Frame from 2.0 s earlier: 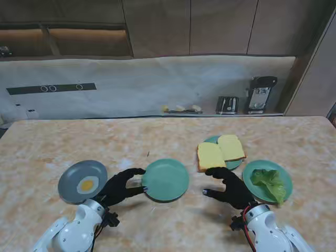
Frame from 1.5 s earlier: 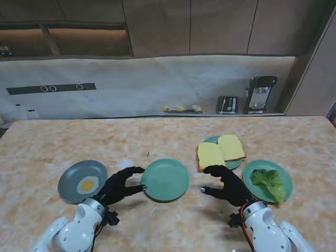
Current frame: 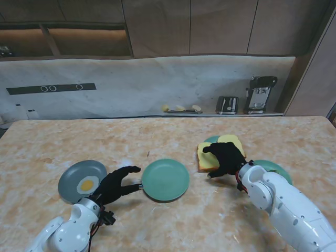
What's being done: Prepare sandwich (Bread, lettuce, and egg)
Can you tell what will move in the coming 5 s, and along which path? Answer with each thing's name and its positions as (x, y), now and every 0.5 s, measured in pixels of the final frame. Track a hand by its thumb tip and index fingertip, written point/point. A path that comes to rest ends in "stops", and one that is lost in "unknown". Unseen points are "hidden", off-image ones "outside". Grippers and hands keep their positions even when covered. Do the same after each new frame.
slice of bread: (211, 157) (211, 156) (210, 155) (210, 154) (211, 148) (211, 144) (203, 145) (183, 159) (175, 168) (169, 176) (169, 177)
left hand: (142, 186)/(140, 170) (141, 186)/(139, 169) (139, 186)/(137, 169) (138, 185)/(135, 169) (137, 184)/(134, 167) (136, 183)/(133, 167) (133, 184)/(131, 167) (132, 186)/(129, 169) stops
right hand: (208, 175)/(204, 151) (208, 173)/(203, 150) (207, 170)/(202, 149) (207, 167)/(201, 148) (210, 158)/(205, 147) (213, 144)/(208, 136) (206, 141)/(201, 133) (184, 154)/(178, 144) (174, 162)/(167, 152) (168, 169)/(159, 158) (168, 171)/(158, 158)

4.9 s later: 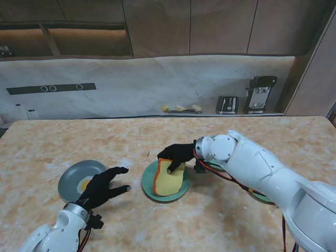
left hand: (131, 188)/(128, 171) (131, 188)/(128, 171) (131, 188)/(128, 171) (131, 189)/(128, 171) (131, 189)/(128, 172) (131, 189)/(129, 172) (133, 189)/(132, 172) (138, 191)/(137, 173) (146, 199)/(145, 179) (150, 202)/(150, 182) (152, 204)/(153, 184)
right hand: (169, 171)/(159, 158) (168, 171)/(158, 155) (169, 172)/(156, 156) (172, 173)/(156, 158) (176, 174)/(158, 158) (179, 173)/(160, 154) (183, 164)/(171, 142) (213, 170)/(206, 148) (236, 181)/(230, 156) (254, 188)/(251, 161) (261, 192)/(259, 166)

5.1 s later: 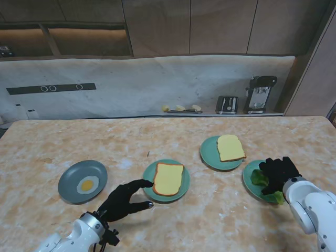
green lettuce leaf: (269, 183) (267, 182) (264, 181) (261, 180) (255, 172) (220, 158) (196, 155) (179, 156) (170, 163) (168, 174) (169, 178)
right hand: (262, 193)/(260, 166) (264, 190)/(260, 169) (265, 187)/(259, 171) (262, 183)/(257, 172) (259, 177)/(253, 169) (226, 164)/(220, 157) (203, 160)/(197, 154) (186, 160)/(180, 155) (177, 165)/(170, 161) (175, 175)/(168, 171) (177, 179)/(169, 175)

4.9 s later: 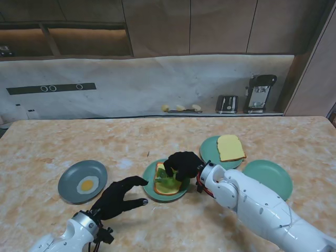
left hand: (148, 202)/(148, 183) (148, 202)/(149, 183) (148, 201)/(148, 183) (146, 198)/(146, 180) (141, 195)/(140, 176) (127, 190)/(125, 172) (108, 188)/(106, 169) (98, 189)/(93, 169) (95, 191)/(89, 173) (93, 192)/(88, 175) (91, 190)/(89, 175)
right hand: (177, 178)/(170, 175) (177, 185)/(165, 173) (177, 188)/(164, 166) (185, 196)/(175, 170) (191, 207)/(182, 179) (194, 218)/(183, 189) (196, 220)/(184, 190) stops

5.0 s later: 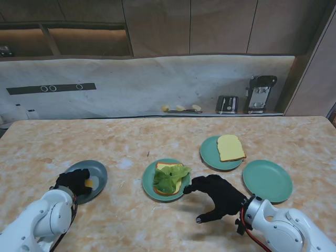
fried egg: (88, 184) (89, 183) (87, 183) (86, 182) (88, 176) (116, 168) (145, 164) (163, 166) (169, 173) (169, 179) (169, 182)
left hand: (91, 190)/(89, 175) (88, 189)/(90, 176) (86, 188)/(89, 177) (84, 187)/(87, 176) (87, 181)/(89, 171) (114, 173)/(118, 163) (144, 169)/(148, 159) (161, 171)/(165, 162) (167, 177)/(172, 168) (167, 179)/(172, 171) (167, 178)/(172, 167)
right hand: (197, 220)/(184, 192) (197, 220)/(184, 192) (197, 220)/(184, 192) (196, 219)/(185, 190) (196, 217)/(185, 189) (200, 216)/(190, 187) (204, 215)/(195, 186) (206, 212)/(197, 183) (208, 213)/(200, 184) stops

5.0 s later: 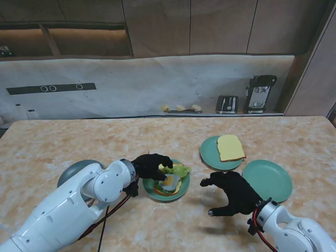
left hand: (167, 178)/(172, 167) (163, 174)/(161, 156) (151, 182)/(150, 163) (155, 197)/(155, 176) (156, 200)/(155, 179) stops
right hand: (208, 213)/(201, 184) (209, 205)/(202, 176) (217, 184)/(214, 159) (227, 168)/(230, 146) (231, 157)/(241, 141) (229, 151)/(242, 139) (226, 148)/(241, 139) (227, 149)/(243, 141) (226, 151)/(242, 142) (227, 152)/(240, 143) (227, 151)/(238, 142)

